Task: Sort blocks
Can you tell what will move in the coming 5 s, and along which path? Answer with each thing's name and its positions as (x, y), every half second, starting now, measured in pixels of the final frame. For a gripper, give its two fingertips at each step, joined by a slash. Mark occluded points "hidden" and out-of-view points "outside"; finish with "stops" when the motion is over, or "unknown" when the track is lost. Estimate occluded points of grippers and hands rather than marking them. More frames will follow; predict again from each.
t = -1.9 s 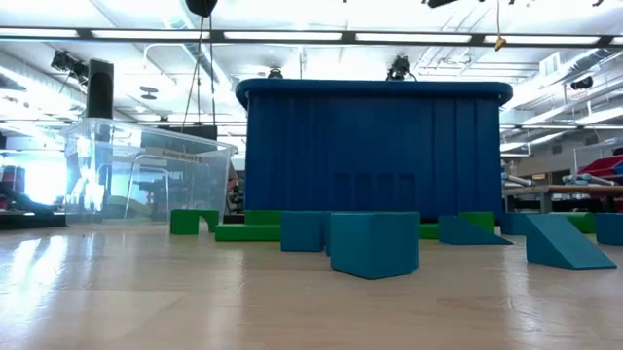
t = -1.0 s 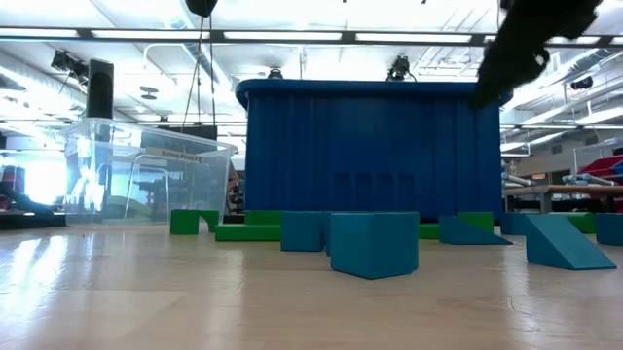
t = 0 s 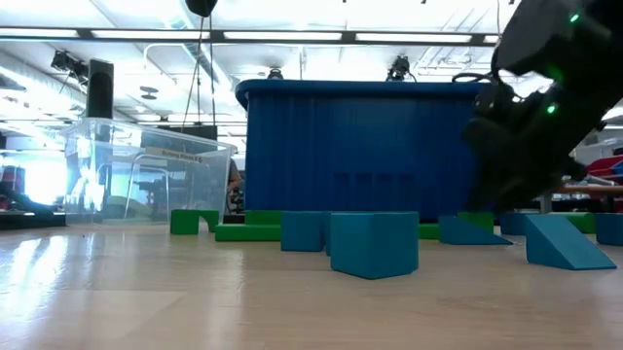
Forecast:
small green block: (476, 224) (469, 201) (457, 164) (395, 82) hidden hidden hidden hidden hidden hidden hidden
robot's left gripper: outside outside outside outside outside outside outside outside outside outside (195, 136)/(207, 127)
robot's right gripper: (469, 208)/(494, 212) (468, 228)/(484, 230) (455, 183)/(458, 185) (376, 44)/(384, 48) (351, 110)/(359, 109) (346, 102)/(354, 102) (351, 83)/(360, 84) (367, 50)/(376, 54) (352, 31)/(369, 48) outside (362, 79)/(370, 103)

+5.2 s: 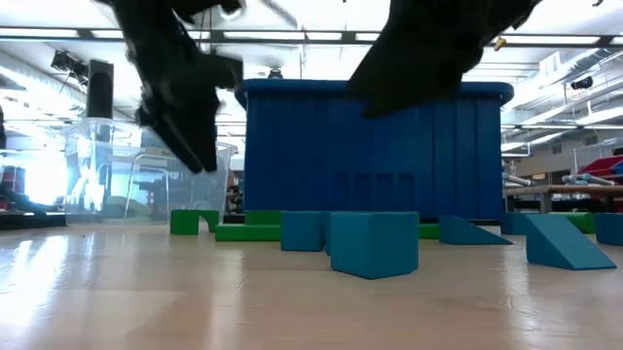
green arch block: (199, 221) (199, 221) (208, 205) (238, 132) (294, 41) (319, 47) hidden hidden hidden hidden hidden
green cube: (184, 222) (184, 222) (175, 223) (170, 225) stops
robot's left gripper: (198, 172)/(212, 171) (202, 197)/(214, 208) (204, 225)/(209, 234) (232, 154)/(232, 158) (314, 19)/(320, 21) (321, 63)/(329, 61) (283, 28)/(297, 18) (197, 93)/(205, 87) (185, 190)/(195, 192) (183, 213)/(193, 217) (182, 230)/(189, 236)
robot's right gripper: (347, 93)/(363, 113) (358, 131)/(377, 148) (363, 136)/(382, 153) (363, 135)/(382, 151) (364, 128)/(384, 144) (371, 142)/(389, 158) (371, 141)/(389, 157) (364, 132)/(381, 149) (351, 129)/(369, 147) stops

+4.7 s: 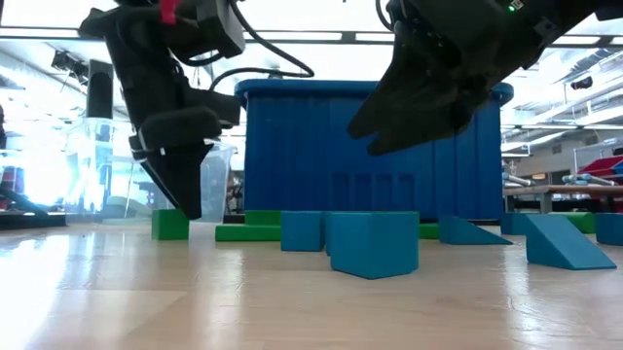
green cube: (170, 225) (170, 225) (176, 206) (222, 110) (313, 18) hidden hidden hidden hidden hidden hidden
flat green plank: (257, 232) (257, 232) (257, 232) (257, 232) (257, 232) (257, 232) (257, 232) (257, 232) (257, 232) (257, 232) (284, 98)
robot's left gripper: (186, 213)/(196, 218) (184, 232)/(192, 238) (181, 239)/(185, 241) (250, 89)/(254, 80) (317, 42)/(326, 39) (310, 59)/(330, 48) (284, 46)/(296, 30) (248, 159)/(247, 154) (249, 226)/(246, 228) (247, 238)/(246, 241) (273, 108)/(276, 103)
robot's right gripper: (350, 132)/(368, 150) (350, 132)/(368, 151) (351, 132)/(368, 151) (367, 129)/(381, 147) (377, 137)/(392, 156) (382, 144)/(397, 161) (383, 146)/(398, 162) (375, 138)/(390, 155) stops

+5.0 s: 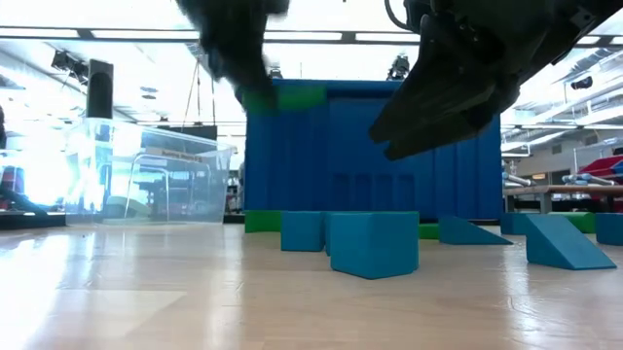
flat green plank: (284, 98) (294, 53) hidden hidden hidden hidden hidden hidden hidden hidden hidden
green rectangular block: (271, 222) (271, 222) (271, 222) (271, 222) (271, 222) (271, 222) (271, 222) (273, 222) (282, 222) (290, 223) (287, 223)
robot's left gripper: (273, 108)/(276, 103) (289, 62)/(298, 60) (286, 74)/(304, 71) (294, 55)/(312, 49) (263, 44)/(271, 33) (230, 159)/(254, 146) (252, 177)/(282, 175) (250, 187)/(279, 189) (256, 226)/(283, 232) (273, 225)/(286, 226) (289, 195)/(302, 197)
robot's right gripper: (371, 136)/(385, 154) (372, 138)/(386, 156) (371, 140)/(386, 157) (372, 141)/(387, 158) (373, 141)/(386, 158) (379, 77)/(389, 107) (370, 76)/(383, 118) (376, 86)/(387, 129) (376, 86)/(387, 129) (373, 74)/(383, 119) (377, 76)/(386, 121)

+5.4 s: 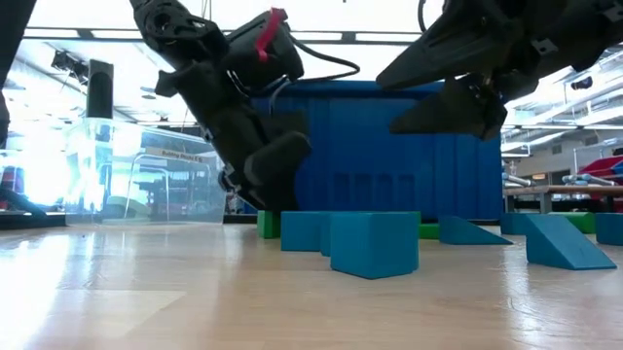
green rectangular block: (285, 224) (288, 172) (298, 38) hidden hidden hidden hidden hidden hidden hidden hidden
green block: hidden hidden hidden hidden hidden hidden hidden hidden hidden (359, 213) (333, 80)
robot's left gripper: (286, 229)/(298, 232) (295, 193)/(297, 195) (312, 21)/(314, 19) (292, 55)/(297, 55) (297, 28)/(309, 23) outside outside outside outside outside outside
robot's right gripper: (378, 83)/(388, 126) (380, 81)/(391, 123) (387, 76)/(395, 120) (383, 87)/(395, 129) (382, 81)/(393, 123) (360, 89)/(365, 96) (360, 197)/(362, 197) (347, 234)/(349, 228) (349, 237)/(350, 233) (347, 225)/(349, 224) (320, 126)/(321, 133)

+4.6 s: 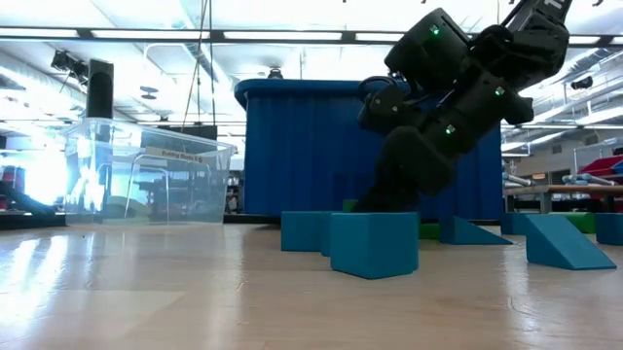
green block: (359, 213) (326, 47) (338, 43) hidden hidden hidden hidden hidden hidden hidden hidden
long green block: (409, 229) (409, 229) (409, 229) (409, 229) (409, 229) (409, 229) (406, 233) (406, 232) (409, 232) (402, 207) (366, 81)
robot's right gripper: (346, 224)/(348, 223) (309, 67)/(311, 79) (326, 44)/(334, 49) (364, 57)/(368, 70) (394, 136)/(391, 139) (385, 223)/(386, 214) (378, 219)/(375, 214) (402, 173)/(392, 177) (370, 244)/(375, 238) (379, 224)/(379, 220) (351, 33)/(353, 44)

